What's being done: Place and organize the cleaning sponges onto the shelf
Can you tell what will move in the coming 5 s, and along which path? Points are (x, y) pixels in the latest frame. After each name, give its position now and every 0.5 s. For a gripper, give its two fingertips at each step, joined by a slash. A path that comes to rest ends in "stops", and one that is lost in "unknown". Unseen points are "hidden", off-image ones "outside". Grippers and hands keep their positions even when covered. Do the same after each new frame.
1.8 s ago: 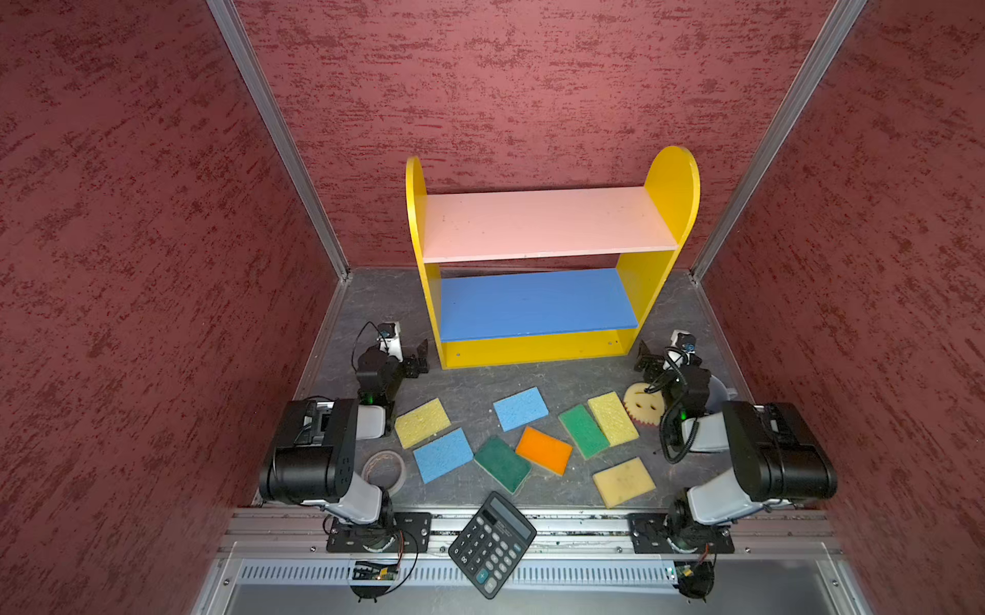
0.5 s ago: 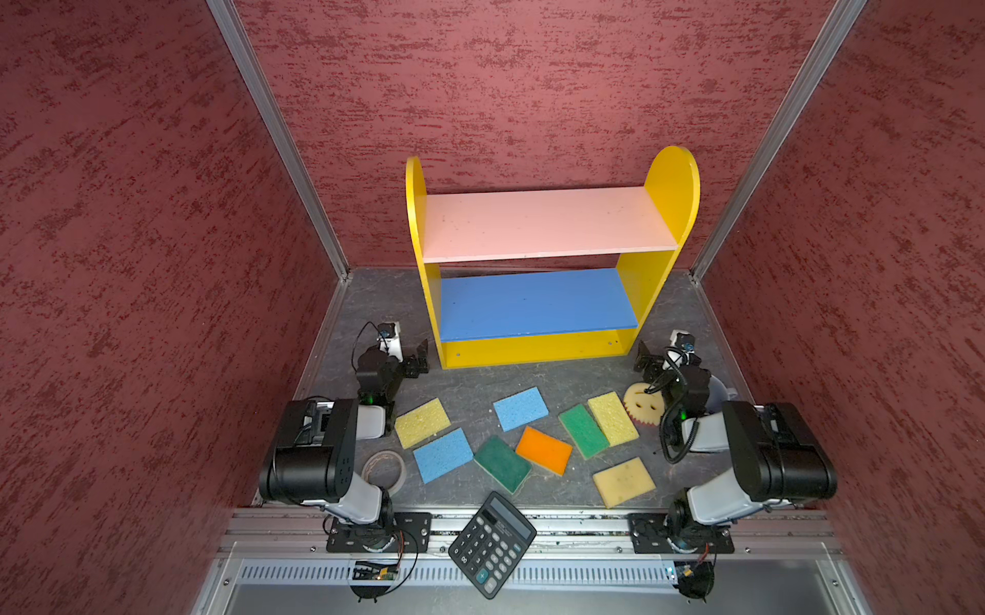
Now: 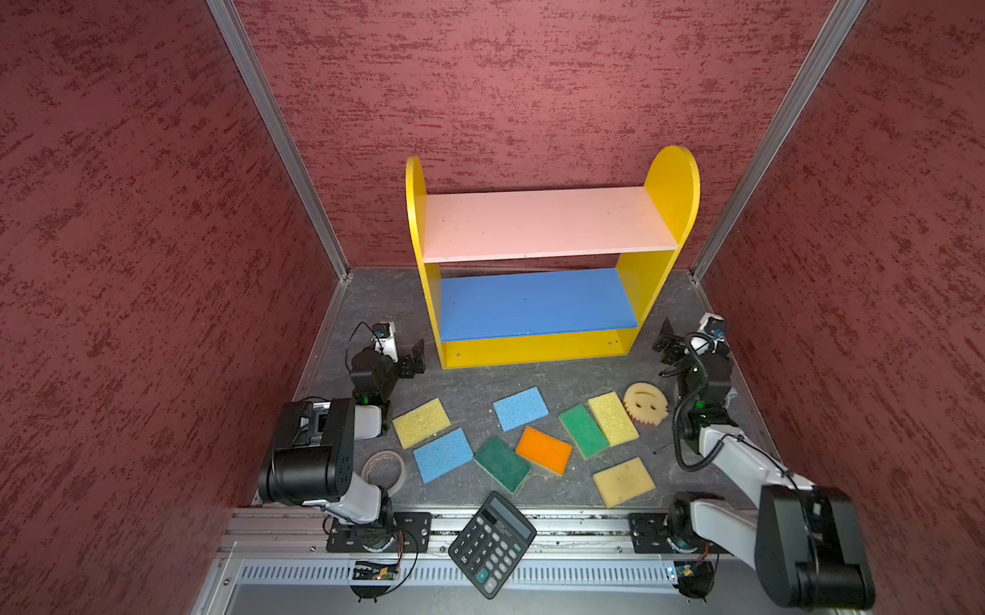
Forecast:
robot's left gripper: (388, 341)/(422, 341) (352, 337)/(380, 314) (405, 357)/(405, 356) (431, 342)/(431, 341) (431, 325)/(431, 325) (441, 339)/(441, 339) (430, 349)/(450, 339) (413, 351)/(445, 333) (407, 352)/(440, 330) (408, 354)/(439, 332) (408, 360)/(438, 338)
robot's right gripper: (665, 321)/(705, 332) (678, 343)/(678, 343) (651, 335)/(651, 335) (638, 328)/(638, 328) (634, 319)/(634, 319) (628, 330)/(628, 330) (570, 376)/(586, 372) (515, 403)/(530, 393) (504, 419)/(516, 410) (495, 454)/(505, 442) (490, 444)/(490, 444)

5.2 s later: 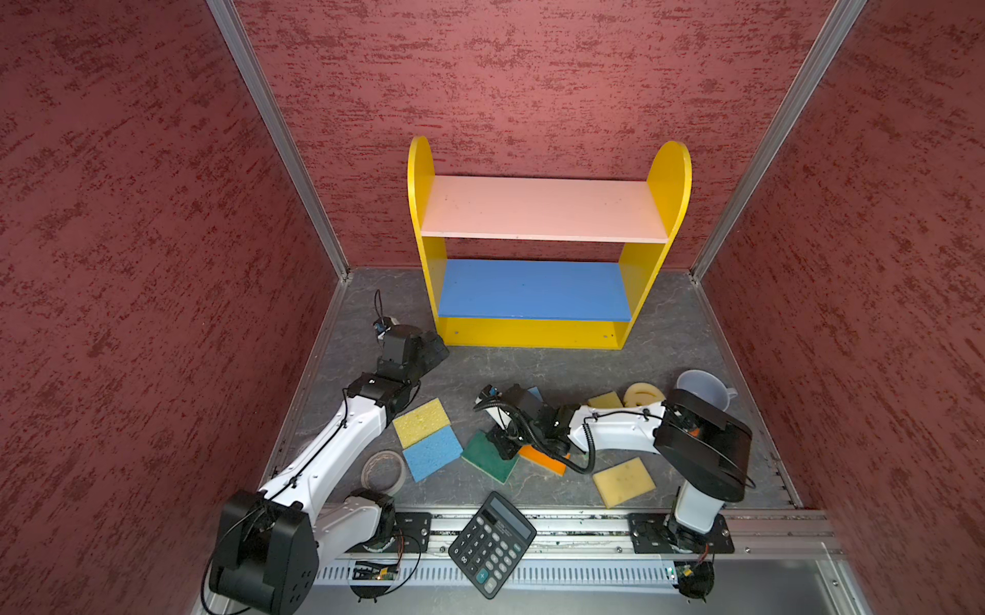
dark green sponge: (491, 457) (486, 409) (484, 370) (486, 355) (484, 351) (479, 351) (475, 357) (477, 341) stops
robot's left gripper: (410, 360)/(439, 339) (413, 356)/(441, 335) (443, 358)/(463, 338) (469, 342)/(470, 341) (465, 337)/(466, 336) (461, 338)/(462, 337) (444, 343)/(458, 327) (427, 359)/(445, 344) (431, 364)/(450, 349) (449, 369)/(451, 368) (466, 372)/(466, 371)
robot's right gripper: (488, 438)/(488, 438) (481, 389)/(481, 389) (491, 350)/(491, 350) (489, 338)/(489, 338) (492, 352)/(502, 354) (489, 356)/(489, 356) (487, 359)/(487, 359) (488, 345)/(488, 345) (486, 343)/(487, 343) (496, 340)/(505, 345) (510, 353)/(510, 353)

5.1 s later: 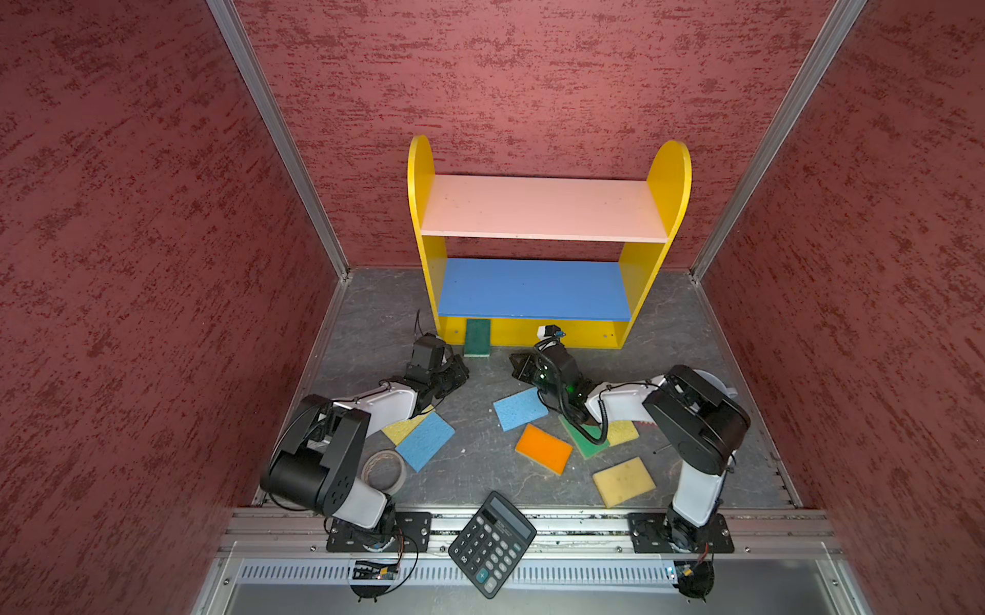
robot's left gripper: (468, 371)/(468, 371) (478, 362)/(478, 362) (481, 351)/(481, 351) (478, 350)/(478, 350) (469, 348)/(470, 348) (469, 341)/(469, 341) (472, 339)/(472, 339) (476, 344)/(476, 344) (478, 356)/(478, 355) (486, 344)/(486, 343) (491, 341)/(491, 340)
robot's right gripper: (512, 356)/(512, 356) (522, 363)/(522, 363) (523, 361)/(523, 361) (522, 368)/(522, 368) (520, 370)/(520, 370) (520, 373)/(520, 373) (521, 374)/(521, 374) (521, 376)/(521, 376) (522, 379)/(522, 379) (526, 385)/(526, 385) (526, 388)/(526, 388)

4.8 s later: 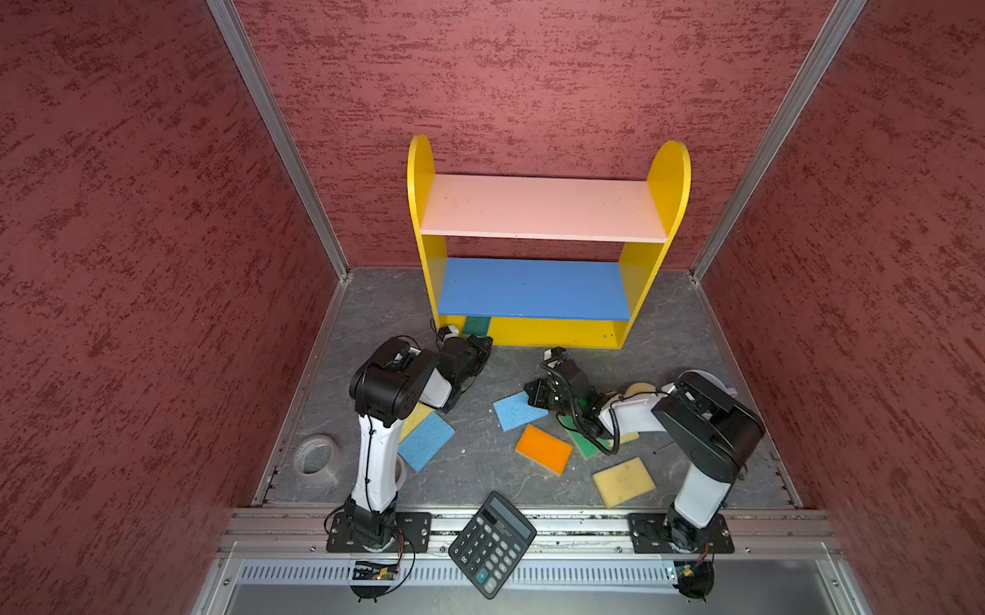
light blue sponge: (520, 409) (520, 409) (520, 409) (520, 409) (520, 409) (522, 411) (521, 410) (509, 400) (502, 394) stops
robot's left gripper: (491, 341)/(491, 340) (484, 346)/(484, 345) (481, 343)/(481, 341) (484, 340)/(485, 338) (488, 343)/(489, 340) (474, 342)/(476, 338) (435, 356)/(446, 346) (448, 365)/(461, 357) (456, 368)/(464, 363) (480, 381)/(481, 380) (492, 389)/(493, 389)
robot's right gripper: (526, 387)/(526, 387) (525, 388)/(525, 388) (525, 389)/(525, 389) (524, 389)/(524, 389) (526, 390)/(526, 390) (535, 373)/(535, 373) (528, 406)/(530, 406) (518, 404)/(518, 404) (508, 385)/(512, 383) (529, 402)/(529, 402) (525, 377)/(525, 377)

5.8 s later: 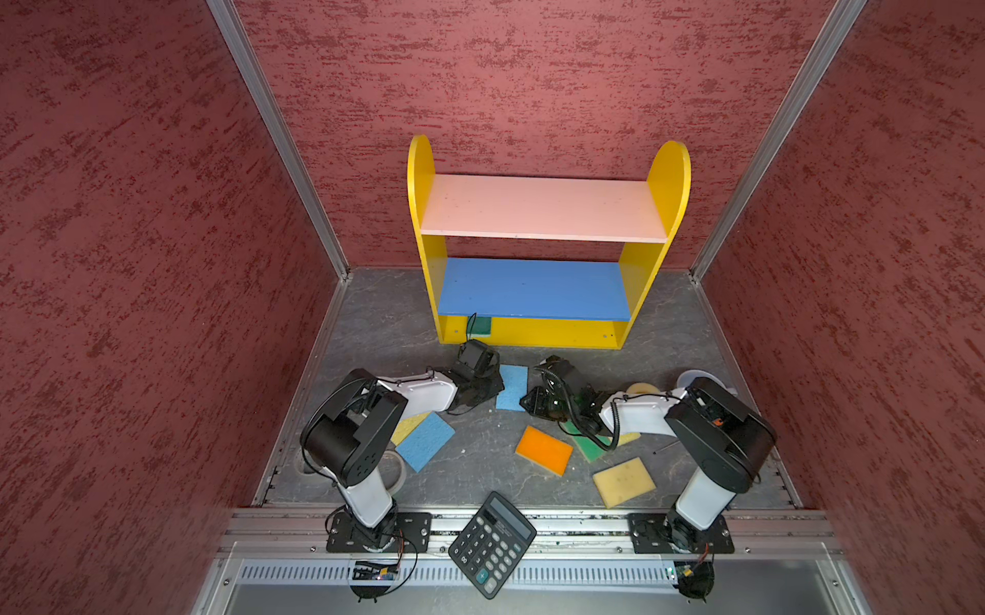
light blue sponge: (512, 387) (509, 377) (517, 354) (523, 345) (526, 341) (525, 341) (525, 341) (525, 341) (524, 330) (525, 325) (525, 322)
robot's left gripper: (498, 387)/(498, 387) (489, 380)/(490, 379) (438, 355)/(456, 343) (437, 360)/(448, 352) (436, 360)/(447, 352) (436, 364)/(448, 355) (439, 369)/(451, 360) (443, 376)/(454, 366) stops
robot's right gripper: (520, 402)/(528, 404) (520, 395)/(520, 395) (529, 362)/(529, 362) (538, 353)/(538, 353) (537, 353)/(539, 353) (542, 349)/(550, 350) (539, 375)/(539, 375) (525, 364)/(525, 364) (521, 350)/(521, 350) (527, 344)/(527, 344) (522, 342)/(522, 342)

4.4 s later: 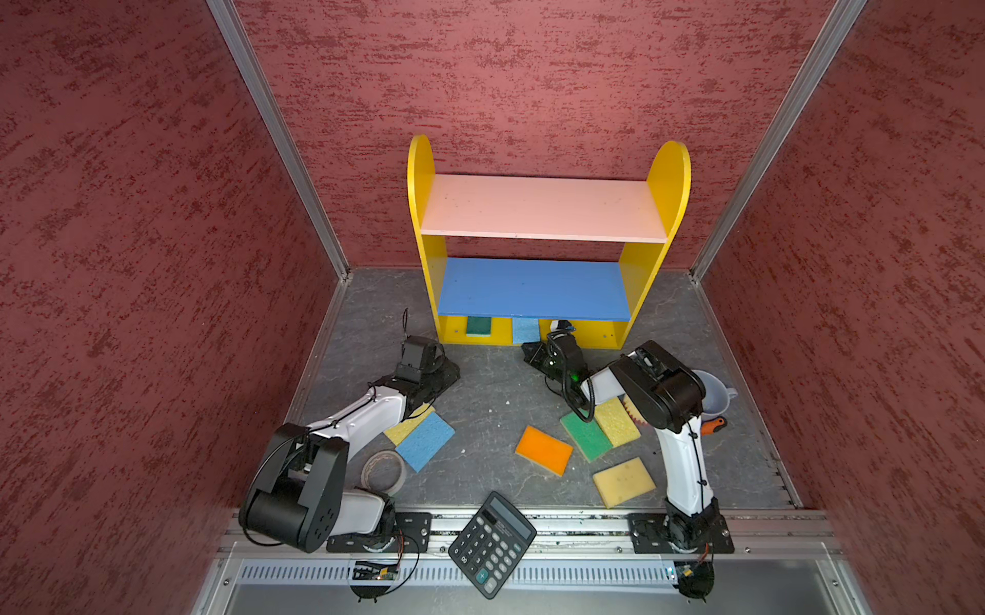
robot's left gripper: (447, 377)/(458, 368) (447, 379)/(459, 369) (448, 379)/(459, 369) (449, 380)/(460, 371) (454, 380)/(465, 371) (453, 377)/(460, 371) (452, 381)/(459, 376) (454, 384)/(461, 379) (454, 383)/(461, 378) (455, 378)/(463, 372) (485, 363)/(497, 356)
robot's right gripper: (525, 345)/(525, 345) (524, 343)/(524, 343) (522, 342)/(522, 342) (527, 341)/(527, 341) (541, 361)/(542, 361) (555, 345)/(556, 346) (550, 330)/(551, 331) (542, 332)/(543, 332) (540, 333)/(541, 334) (548, 350)/(549, 351) (562, 377)/(576, 380)

